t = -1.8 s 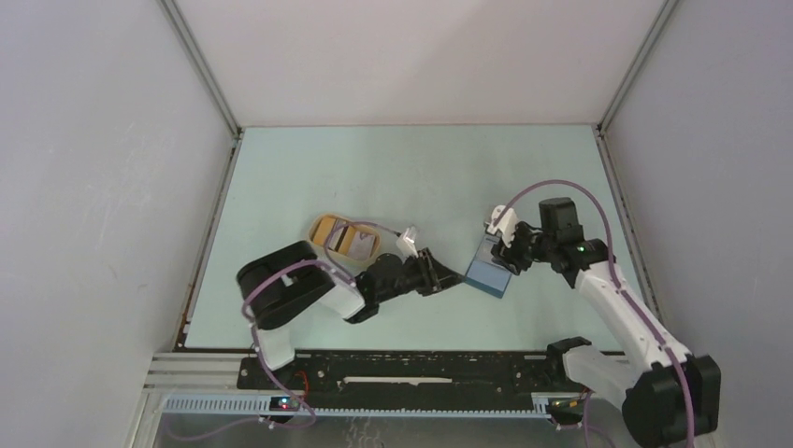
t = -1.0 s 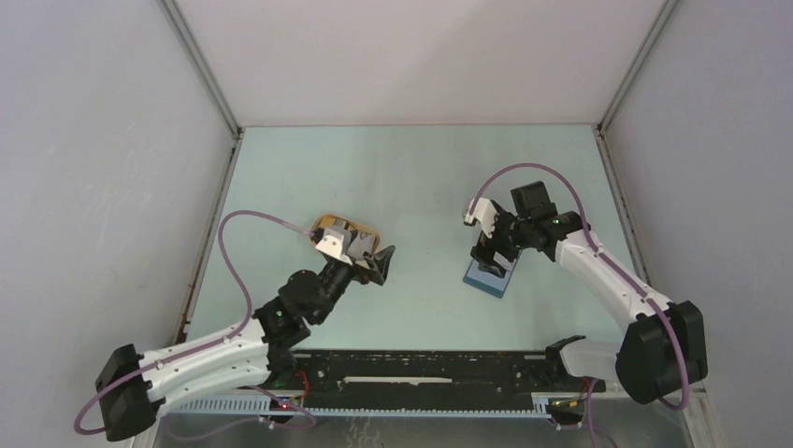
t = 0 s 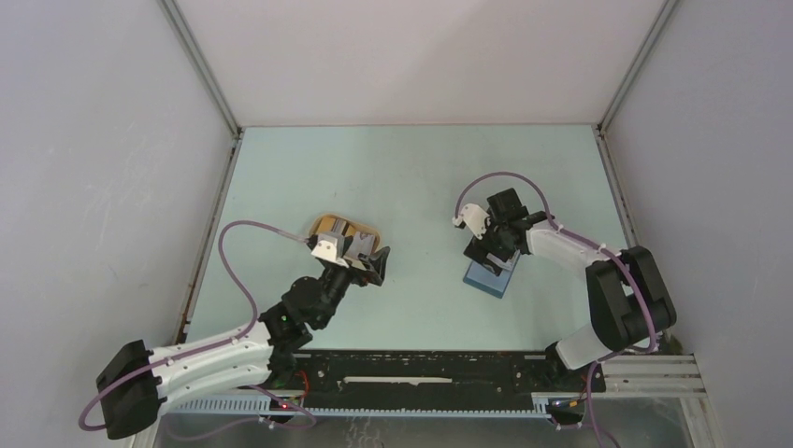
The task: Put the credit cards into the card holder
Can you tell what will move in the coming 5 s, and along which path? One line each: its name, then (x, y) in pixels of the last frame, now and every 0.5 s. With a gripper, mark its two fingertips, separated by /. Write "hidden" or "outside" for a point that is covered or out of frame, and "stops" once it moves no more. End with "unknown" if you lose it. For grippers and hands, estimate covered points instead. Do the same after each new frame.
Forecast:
blue card holder: (491, 265) (492, 264) (493, 264) (493, 264) (494, 264) (494, 264) (494, 264) (489, 264) (483, 265) (477, 266) (472, 266)
silver credit card: (497, 254) (497, 253) (498, 253) (498, 252) (499, 251) (499, 251) (499, 251) (495, 253) (490, 256) (486, 258) (481, 259)
robot's left gripper: (353, 236)/(387, 246) (352, 238)/(385, 248) (352, 238)/(385, 248) (352, 238)/(385, 248) (372, 250)/(400, 262) (405, 280)/(425, 286) (430, 284)/(450, 286) (438, 289)/(457, 292) (440, 290)/(457, 290) (438, 294)/(452, 286) (445, 273)/(456, 265)
robot's right gripper: (488, 266)/(502, 240) (489, 265)/(502, 242) (493, 260)/(503, 243) (495, 259)/(510, 237) (495, 252)/(512, 227) (501, 253)/(518, 235) (509, 244)/(526, 234) (505, 248)/(521, 241) (501, 253)/(508, 251) (495, 257)/(500, 257) (496, 257)/(500, 257)

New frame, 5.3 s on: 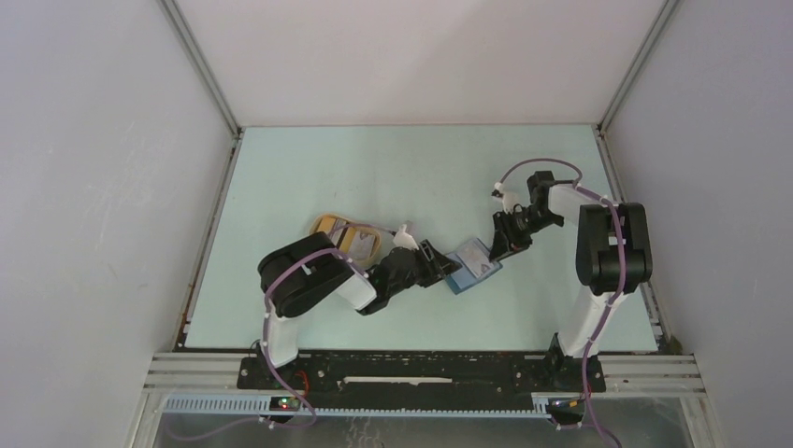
robot's left gripper: (451, 268)/(459, 264) (454, 267)/(464, 264) (462, 261)/(473, 260) (464, 254)/(472, 254) stops
robot's right gripper: (490, 259)/(494, 258) (482, 263)/(487, 262) (480, 263)/(485, 262) (487, 253)/(495, 251) (485, 245)/(493, 236) (481, 246)/(488, 239) (484, 245)/(484, 245) (480, 246)/(480, 246) (480, 245)/(480, 245) (477, 249)/(477, 249) (475, 254)/(475, 254)

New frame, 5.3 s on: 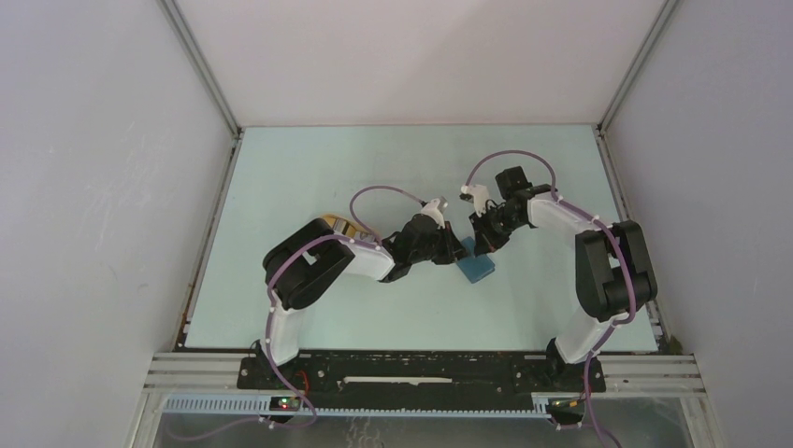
robot's left gripper: (469, 253)/(469, 253) (469, 253)/(469, 253) (469, 253)/(469, 253) (468, 252)/(468, 252) (468, 252)/(468, 252) (468, 252)/(468, 252) (458, 255)/(458, 255) (417, 239)/(429, 242) (339, 203)/(368, 217) (299, 207)/(335, 218) (287, 214)/(323, 226)
robot's right gripper: (475, 254)/(475, 254) (474, 253)/(474, 253) (473, 255)/(473, 255) (473, 255)/(473, 255) (473, 256)/(473, 256) (472, 257)/(472, 257) (471, 258)/(471, 258) (475, 237)/(487, 220) (521, 219)/(551, 196) (526, 214)/(560, 195) (530, 208)/(565, 192)

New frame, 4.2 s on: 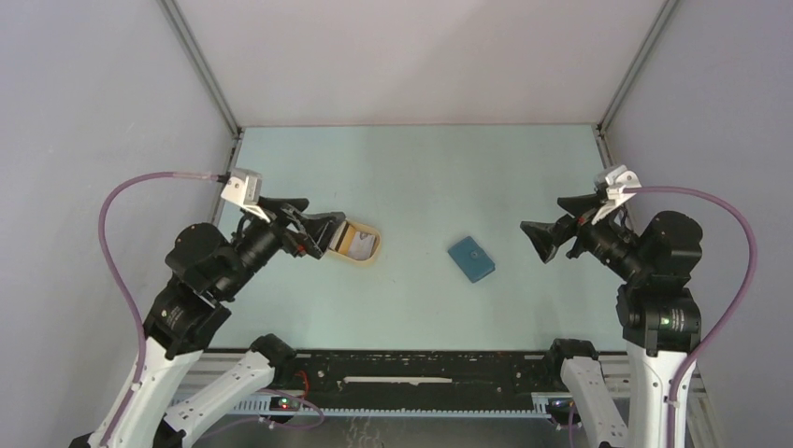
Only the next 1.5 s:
robot's left gripper: (311, 199)/(344, 210) (292, 211)/(328, 222) (282, 215)/(319, 227) (284, 222)/(321, 233)

